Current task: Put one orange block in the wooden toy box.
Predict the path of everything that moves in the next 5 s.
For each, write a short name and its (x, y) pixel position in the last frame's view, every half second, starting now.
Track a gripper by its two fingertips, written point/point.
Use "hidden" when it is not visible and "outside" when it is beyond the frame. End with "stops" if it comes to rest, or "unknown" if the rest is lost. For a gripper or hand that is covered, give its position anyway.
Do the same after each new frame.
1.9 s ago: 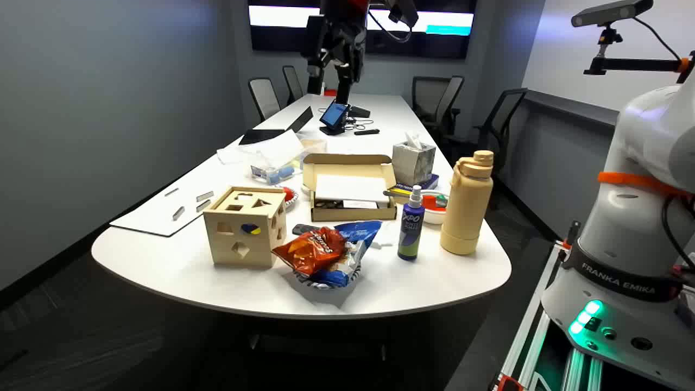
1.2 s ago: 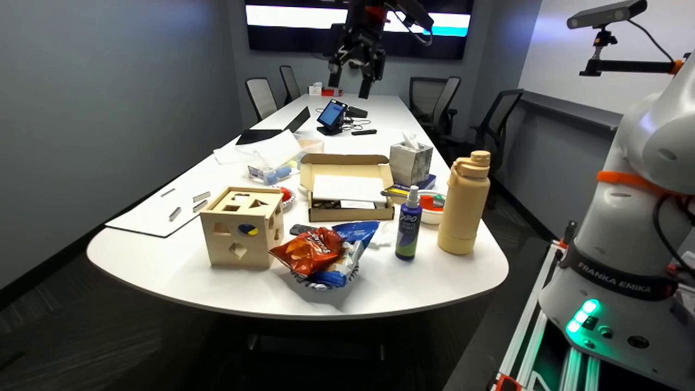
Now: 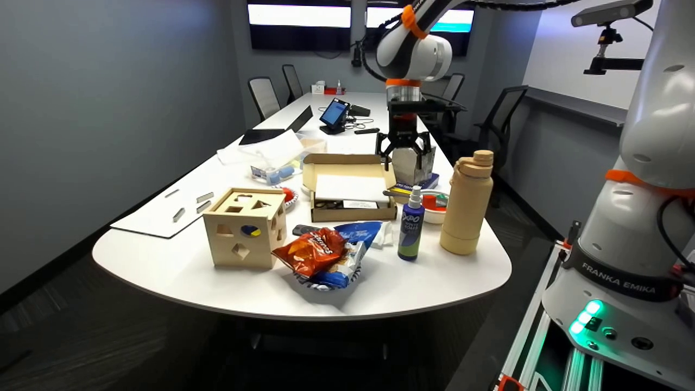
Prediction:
orange rectangular block: (429, 204) (429, 204) (429, 204) (429, 204) (429, 204) (429, 204) (428, 202) (425, 192) (398, 159) (367, 125) (309, 114)
gripper: (419, 169)/(390, 171) (436, 180)/(407, 181) (440, 186)/(412, 188) (441, 191)/(413, 194) (440, 194)/(413, 196) (435, 197)/(420, 198) (433, 198)/(423, 199) (430, 185)/(420, 186) (423, 149)/(412, 149) (375, 113)/(364, 114) (314, 99)/(302, 102)

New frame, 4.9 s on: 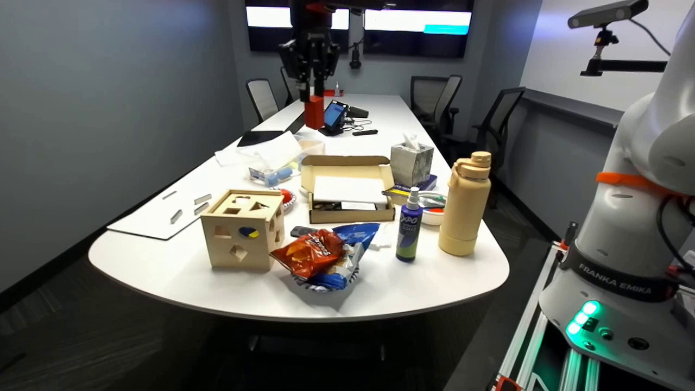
orange rectangular block: (314, 112) (274, 129) (247, 147) (237, 163) (234, 175) (233, 185) (234, 191) (234, 195) (234, 197) (236, 201) hidden
gripper: (322, 98)/(310, 100) (271, 114)/(262, 118) (245, 136)/(242, 140) (238, 152)/(235, 156) (235, 164)/(230, 168) (236, 174)/(230, 178) (238, 181)/(231, 185) (237, 182)/(230, 186) (237, 185)/(229, 189) (240, 186)/(232, 190) (245, 179)/(225, 188)

